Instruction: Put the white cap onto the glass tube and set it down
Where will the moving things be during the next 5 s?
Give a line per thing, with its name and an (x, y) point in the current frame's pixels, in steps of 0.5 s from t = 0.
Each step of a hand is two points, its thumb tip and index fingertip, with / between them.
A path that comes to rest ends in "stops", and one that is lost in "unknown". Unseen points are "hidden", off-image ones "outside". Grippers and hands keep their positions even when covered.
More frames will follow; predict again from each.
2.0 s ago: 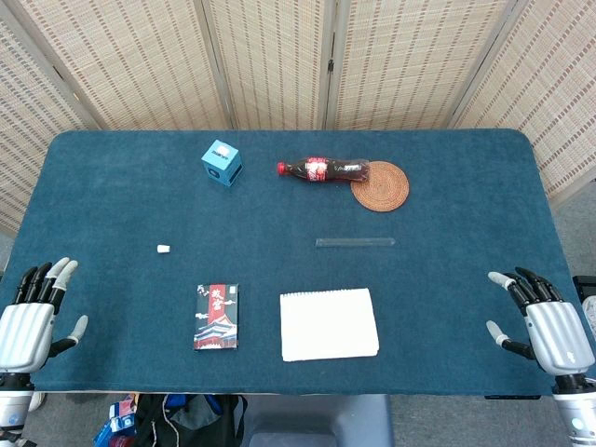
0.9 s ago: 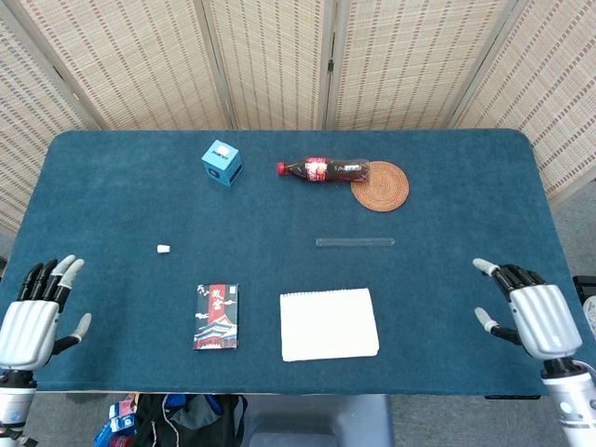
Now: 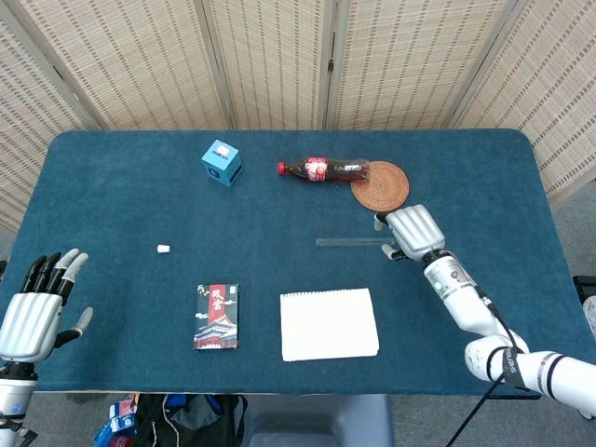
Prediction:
clear glass tube: (355, 242) (355, 242) (355, 242) (355, 242) (356, 244) (358, 239) (399, 228) (432, 236) (435, 245) stops
left robot hand: (90, 309)/(87, 256) (91, 313)/(88, 259) (89, 315)/(85, 261) (88, 316)/(84, 262) (88, 316)/(84, 262) (87, 304)/(83, 250) (101, 271)/(107, 233) (129, 259)/(137, 234) (143, 254)/(148, 240) (149, 257)/(152, 247) (153, 257)/(155, 248)
right robot hand: (384, 247)/(377, 228) (365, 249)/(360, 234) (356, 248)/(353, 235) (355, 248)/(351, 236) (355, 249)/(353, 238) (356, 244)/(354, 234) (398, 235)/(396, 222) (430, 242)/(429, 228) (433, 252)/(431, 238) stops

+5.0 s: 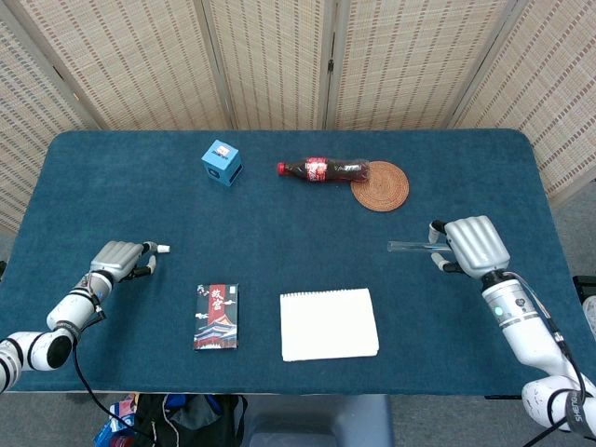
left robot hand: (153, 257)/(155, 248) (160, 255)/(164, 244) (164, 256)/(168, 244) (162, 250)/(167, 236) (149, 245)/(160, 211) (168, 250)/(173, 230) (171, 252)/(175, 236) (172, 252)/(175, 240) stops

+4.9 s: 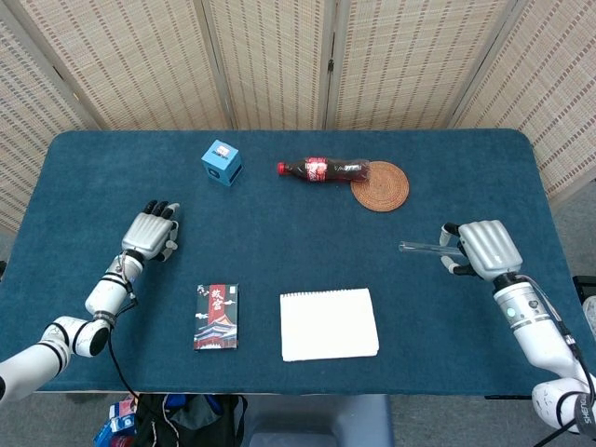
white cap: (171, 245) (179, 235) (203, 231) (238, 233) (257, 237) (261, 237) (262, 237) (258, 237) (261, 238) stops
clear glass tube: (448, 251) (419, 253) (370, 258) (336, 256) (313, 243) (309, 243) (305, 243) stops
left robot hand: (171, 250)/(173, 238) (177, 240)/(179, 229) (200, 236)/(201, 224) (235, 238)/(237, 225) (253, 243)/(257, 230) (257, 243)/(261, 230) (258, 243)/(262, 230) (255, 243)/(258, 230) (258, 245)/(262, 231) (261, 246)/(264, 232) (259, 244)/(270, 223)
right robot hand: (443, 258)/(442, 244) (413, 260)/(413, 246) (364, 266)/(361, 252) (329, 262)/(327, 248) (305, 250)/(304, 237) (301, 249)/(300, 235) (297, 250)/(296, 237) (296, 250)/(296, 237) (295, 249)/(294, 236) stops

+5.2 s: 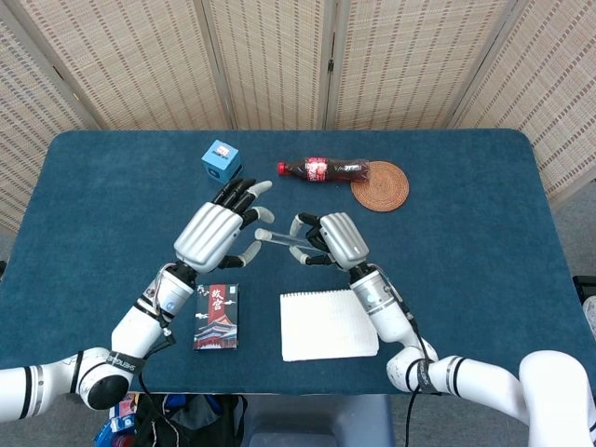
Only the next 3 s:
white cap: (264, 235) (278, 242) (283, 246) (279, 250) stops
clear glass tube: (303, 244) (318, 241) (322, 248) (316, 253) stops
left robot hand: (259, 243)/(272, 220) (223, 238)/(238, 183) (188, 235)/(196, 180) (175, 238)/(182, 184) (167, 241)/(173, 188) (120, 246)/(119, 197) (73, 268)/(63, 222)
right robot hand: (292, 248)/(292, 235) (317, 248)/(316, 235) (319, 253)/(319, 241) (314, 261)/(312, 241) (319, 265)/(312, 225) (373, 247)/(368, 227) (464, 264)/(460, 250)

